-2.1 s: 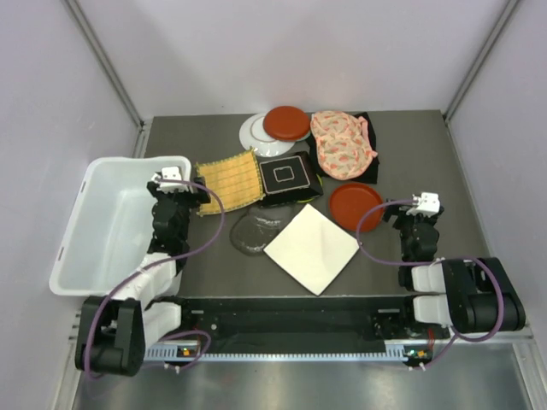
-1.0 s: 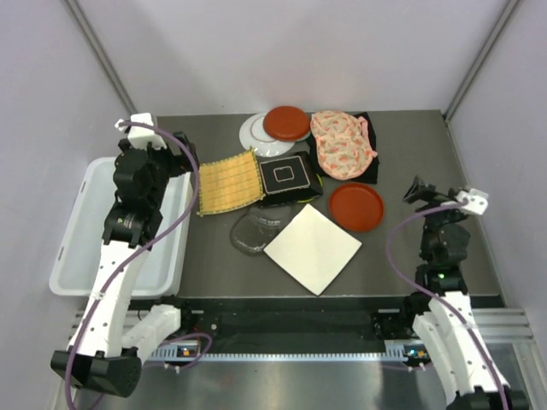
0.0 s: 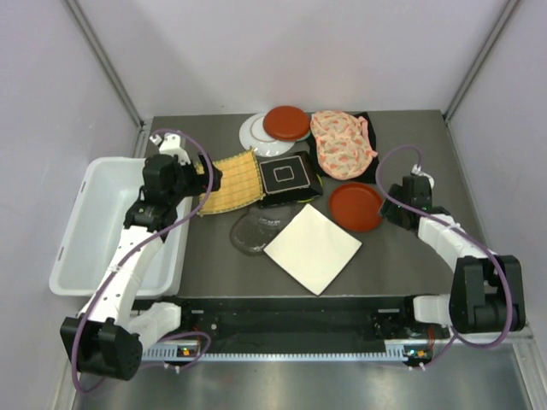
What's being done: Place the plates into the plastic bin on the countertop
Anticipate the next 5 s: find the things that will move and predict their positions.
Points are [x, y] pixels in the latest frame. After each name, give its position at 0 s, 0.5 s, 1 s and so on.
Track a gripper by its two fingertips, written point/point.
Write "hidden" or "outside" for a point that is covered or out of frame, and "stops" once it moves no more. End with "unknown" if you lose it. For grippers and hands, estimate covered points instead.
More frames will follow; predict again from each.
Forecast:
red round plate: [356, 207] [356, 207] [368, 207] [355, 182] [305, 188] [291, 190] [279, 190] [249, 182] [157, 163] [159, 177] [161, 191]
robot's left gripper: [192, 177]/[220, 173] [195, 180]/[223, 175] [206, 181]/[231, 177] [241, 180]/[259, 184] [247, 181]/[262, 189] [248, 185]/[262, 191] [255, 188]/[255, 188] [225, 179]/[225, 179] [135, 179]/[135, 179] [127, 190]/[127, 190] [140, 202]/[140, 202]
robot's right gripper: [381, 213]/[395, 219] [379, 219]/[383, 221] [393, 221]/[393, 221] [380, 186]/[380, 186] [333, 187]/[333, 187] [320, 186]/[320, 186] [311, 185]/[311, 185] [305, 188]/[319, 184] [319, 184]/[339, 181] [331, 185]/[351, 184] [333, 186]/[354, 185]

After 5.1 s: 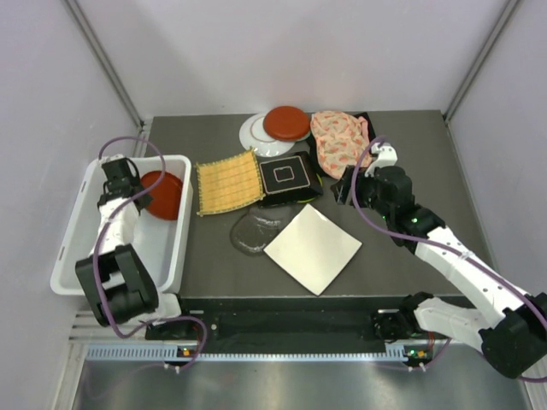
red round plate: [162, 195] [162, 201] [162, 206] stops
white square plate: [313, 249] [313, 249] [313, 249] [313, 249] [313, 249] [313, 249] [309, 249] [309, 245] [318, 234] [322, 220] [309, 206]
robot's left gripper: [142, 204]/[143, 203] [131, 215]/[156, 201] [128, 209]/[154, 194] [183, 181]/[212, 177] [200, 180]/[226, 178] [203, 179]/[228, 178] [207, 179]/[231, 178] [209, 180]/[233, 179] [213, 180]/[237, 180] [231, 181]/[251, 184] [258, 194]/[271, 196]
robot's right gripper: [333, 186]/[354, 186] [333, 190]/[355, 189] [333, 192]/[355, 192] [354, 218]/[375, 223] [352, 240]/[369, 249] [345, 237]/[357, 245] [345, 240]/[349, 243] [349, 235]/[350, 235] [364, 217]/[364, 217] [360, 204]/[361, 204] [352, 186]/[352, 186]

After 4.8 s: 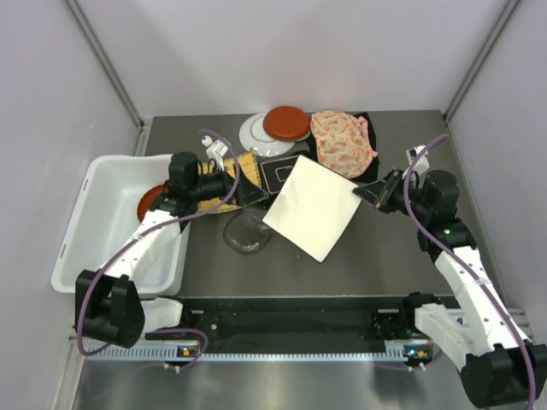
white square plate: [313, 207] [302, 205] [300, 210] [301, 213] [275, 196] [227, 165] [168, 150] [143, 159] [137, 178] [137, 192] [140, 199]
robot's left gripper: [252, 190]/[267, 193] [266, 196]/[277, 198] [278, 202]/[279, 203] [280, 206]/[281, 206] [269, 202]/[270, 202] [208, 167]/[209, 167] [152, 156]/[152, 154] [124, 174]/[124, 172] [129, 196]/[129, 194] [132, 212]/[132, 210] [133, 218]/[133, 215]
robot's right gripper: [355, 189]/[355, 189] [346, 184]/[347, 184] [341, 185]/[341, 185] [341, 186]/[346, 187] [341, 181]/[360, 184] [347, 178]/[369, 183] [349, 177]/[371, 183] [347, 182]/[369, 190] [347, 184]/[368, 192] [347, 184]/[368, 192] [343, 187]/[364, 194]

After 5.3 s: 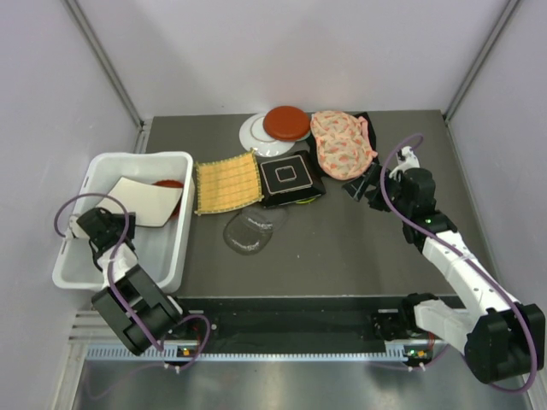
white square plate: [141, 202] [145, 211] [145, 217] [144, 222] [142, 222] stops
robot's left gripper: [132, 220]/[133, 213] [133, 237]/[134, 210] [121, 240]/[123, 212] [117, 225]/[127, 197] [186, 168]/[211, 157] [214, 171]/[243, 173] stops
robot's right gripper: [343, 186]/[364, 193] [343, 186]/[364, 193] [343, 186]/[364, 193] [345, 189]/[366, 196] [347, 193]/[369, 200] [338, 192]/[358, 201] [304, 185]/[323, 192] [297, 191]/[316, 199] [245, 202]/[261, 207] [245, 203]/[259, 209] [242, 196]/[253, 201]

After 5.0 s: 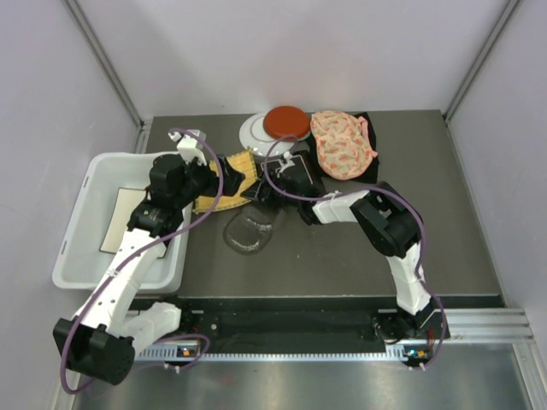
yellow woven square plate: [225, 181] [234, 177] [247, 174] [253, 162] [249, 154] [247, 147] [247, 150] [199, 142] [144, 154] [128, 171] [130, 174]
robot's left gripper: [216, 173]/[243, 175] [216, 174]/[243, 175] [216, 174]/[242, 176] [216, 174]/[241, 174] [217, 172]/[237, 170] [226, 167]/[228, 167] [226, 167]/[227, 166] [184, 158]/[184, 157] [138, 170]/[139, 168] [125, 188]/[125, 186] [133, 195]/[133, 193]
robot's right gripper: [242, 195]/[253, 201] [247, 195]/[248, 196] [265, 196]/[266, 196] [292, 172]/[293, 173] [287, 174]/[287, 174] [285, 176]/[285, 176] [282, 179]/[289, 184] [305, 171]/[321, 175] [349, 180]/[366, 188] stops

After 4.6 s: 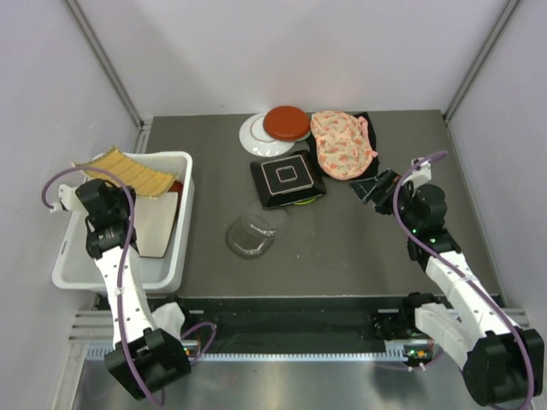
red round plate: [164, 201] [164, 193] [164, 189] [164, 189] [164, 189] [164, 189] [164, 189] hidden hidden hidden hidden
yellow woven square plate: [127, 173] [131, 174] [140, 184] [141, 214] [141, 236] stops
white plastic bin: [125, 220] [127, 212] [127, 208] stops
robot's left gripper: [127, 190]/[128, 188] [133, 196]/[134, 194] [134, 209]/[138, 198] [126, 218]/[137, 192] [136, 211]/[152, 187] [159, 158]/[184, 142] [188, 171]/[217, 166] [184, 167]/[214, 162] stops
robot's right gripper: [350, 183]/[367, 191] [348, 185]/[364, 192] [347, 185]/[363, 191] [346, 185]/[363, 192] [345, 185]/[361, 192] [315, 199]/[328, 207] [290, 221]/[300, 232] [277, 219]/[284, 231] [271, 216]/[276, 227] [276, 222]/[278, 225] [276, 224]/[277, 227]

